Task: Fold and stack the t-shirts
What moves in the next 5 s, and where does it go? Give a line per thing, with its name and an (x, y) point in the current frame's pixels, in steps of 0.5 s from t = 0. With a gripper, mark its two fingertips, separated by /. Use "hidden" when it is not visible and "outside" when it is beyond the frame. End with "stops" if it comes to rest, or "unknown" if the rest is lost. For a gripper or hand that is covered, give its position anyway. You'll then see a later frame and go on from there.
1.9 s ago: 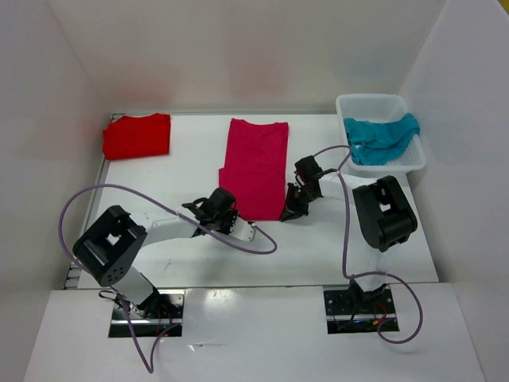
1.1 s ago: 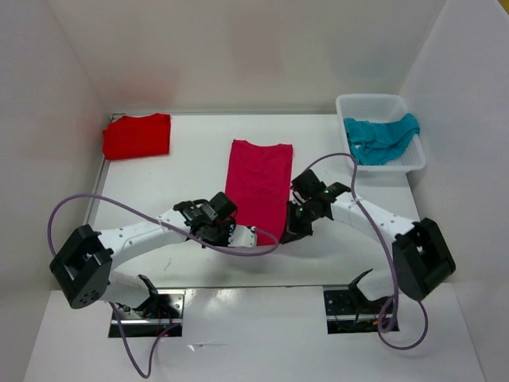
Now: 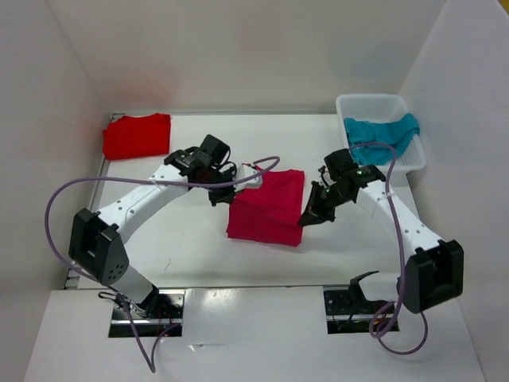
magenta t-shirt: (266, 207) (267, 200) (268, 199) (267, 198) (267, 196) (267, 196) (267, 196) (267, 196) (271, 196) (252, 186) (223, 170)
robot's left gripper: (232, 202)/(232, 202) (236, 175)/(236, 175) (239, 171)/(239, 171) (239, 169)/(239, 169) (231, 149)/(241, 166) (212, 173)/(220, 190) (172, 159)/(185, 175) (226, 175)/(240, 186) (240, 187)/(256, 195) (253, 195)/(253, 195) (217, 160)/(217, 160)
robot's right gripper: (300, 224)/(300, 224) (299, 195)/(299, 195) (301, 189)/(301, 189) (300, 181)/(301, 182) (302, 165)/(302, 165) (295, 181)/(295, 181) (297, 165)/(305, 168) (302, 163)/(313, 167) (307, 160)/(318, 166) (312, 158)/(324, 163) (313, 157)/(325, 163)

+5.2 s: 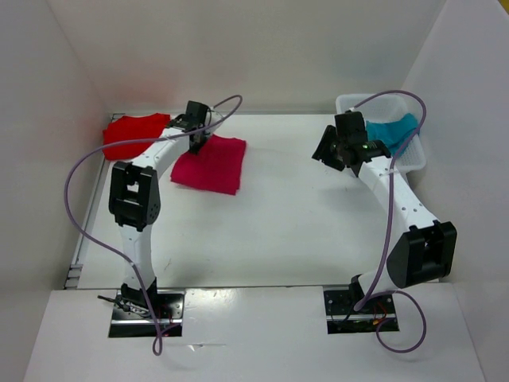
magenta t-shirt: (211, 164) (150, 134) (140, 135) (132, 137) stops
teal t-shirt: (380, 140) (380, 140) (380, 140) (380, 140) (380, 140) (380, 140) (362, 143) (319, 150) (275, 158) (252, 168) (251, 174)
robot's left gripper: (190, 148)/(190, 148) (138, 112)/(138, 112) (117, 119)/(117, 119) (90, 117)/(114, 124) (93, 104)/(120, 110) (162, 152)/(181, 162) (176, 149)/(194, 164) (165, 146)/(185, 161) (134, 126)/(160, 138) (140, 136)/(164, 148) (194, 178)/(208, 198)
robot's right gripper: (314, 156)/(326, 162) (314, 156)/(326, 161) (313, 157)/(325, 162) (300, 155)/(315, 161) (322, 110)/(348, 121) (373, 116)/(393, 130) (358, 138)/(358, 138) (377, 93)/(377, 93) (287, 83)/(288, 83) (260, 121)/(284, 126) (261, 166)/(291, 162)

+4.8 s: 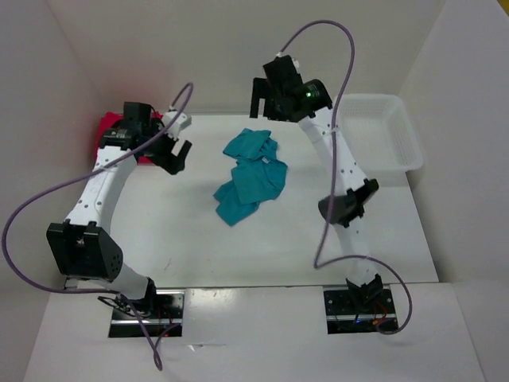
teal t-shirt: (251, 174) (251, 174) (251, 174) (251, 174) (251, 174) (251, 174) (252, 174) (253, 173) (253, 161) (248, 137) (265, 150)
robot's left gripper: (164, 152)/(184, 167) (210, 199)/(222, 219) (187, 185)/(206, 197) (171, 183)/(192, 191) (173, 182)/(192, 191) (173, 185)/(193, 193) (215, 194)/(227, 214) (226, 205)/(232, 229) (228, 214)/(229, 215) (168, 116)/(168, 116) (148, 154)/(148, 154)
robot's right gripper: (255, 115)/(283, 117) (274, 174)/(299, 175) (240, 191)/(257, 187) (234, 202)/(247, 197) (240, 203)/(247, 200) (244, 201)/(244, 201) (260, 182)/(260, 182) (290, 181)/(290, 181) (295, 179)/(295, 179) (351, 97)/(351, 97) (356, 126)/(356, 126)

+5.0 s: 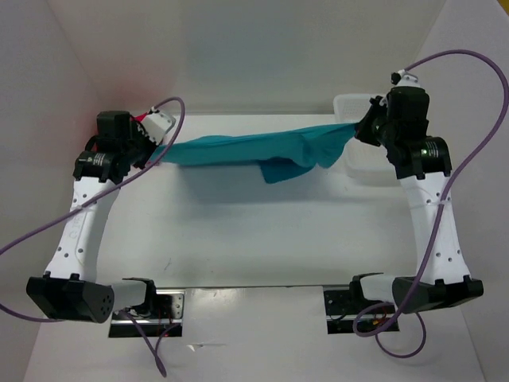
teal t-shirt: (266, 150) (237, 148) (251, 112) (244, 161) (248, 168) (246, 118) (246, 163) (247, 194) stops
robot's left gripper: (146, 151)/(146, 151) (155, 90)/(155, 90) (151, 93)/(151, 93) (159, 196)/(159, 196) (163, 133)/(163, 133) (150, 94)/(150, 94) (158, 188)/(158, 188) (158, 223)/(158, 223) (162, 227)/(162, 227) (162, 220)/(162, 220) (159, 214)/(163, 218)
robot's right gripper: (359, 126)/(359, 126) (331, 90)/(331, 90) (362, 74)/(362, 74) (317, 203)/(317, 203) (314, 110)/(314, 110) (363, 82)/(363, 82) (328, 193)/(328, 193) (322, 207)/(322, 207) (315, 206)/(315, 206) (317, 194)/(317, 194) (309, 185)/(314, 184)

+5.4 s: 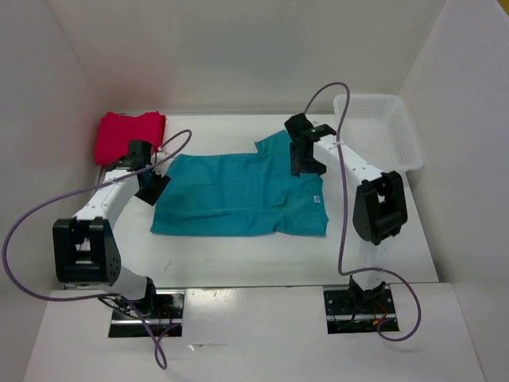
teal t-shirt: (246, 192) (246, 192) (245, 191) (244, 189) (243, 189) (243, 189) (243, 189) (242, 189) (238, 194) (238, 203) (238, 214)
robot's left gripper: (137, 192)/(153, 202) (161, 204)/(173, 219) (159, 201)/(169, 217) (152, 184)/(166, 200) (132, 171)/(153, 184) (141, 220)/(161, 228) (153, 224)/(154, 225) (150, 224)/(150, 224) (150, 224)/(150, 224) (136, 244)/(136, 244) (122, 242)/(136, 253)
robot's right gripper: (301, 176)/(318, 175) (305, 221)/(327, 226) (301, 223)/(324, 230) (301, 223)/(323, 230) (309, 210)/(330, 222) (306, 230)/(327, 244) (313, 240)/(313, 240) (309, 228)/(326, 241) (313, 236)/(313, 236) (325, 231)/(325, 231) (324, 231)/(347, 242)

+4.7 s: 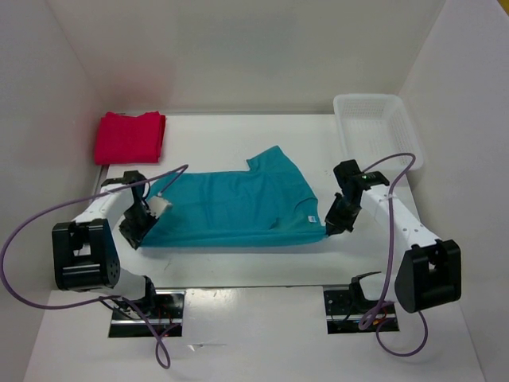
robot's left gripper: (135, 247)/(136, 248) (115, 239)/(129, 251) (131, 211)/(146, 223) (154, 219)/(165, 231) (159, 227)/(160, 228) (152, 220)/(161, 228) (157, 228)/(158, 229) (152, 224)/(152, 224) (147, 228)/(147, 228) (133, 186)/(152, 195) (141, 170)/(160, 174)
robot's right gripper: (328, 234)/(328, 234) (320, 224)/(342, 234) (295, 214)/(311, 218) (290, 211)/(307, 215) (291, 214)/(307, 217) (294, 215)/(305, 217) (296, 215)/(302, 216) (300, 215)/(300, 215) (299, 213)/(304, 214) (277, 153)/(297, 157) (265, 145)/(283, 147)

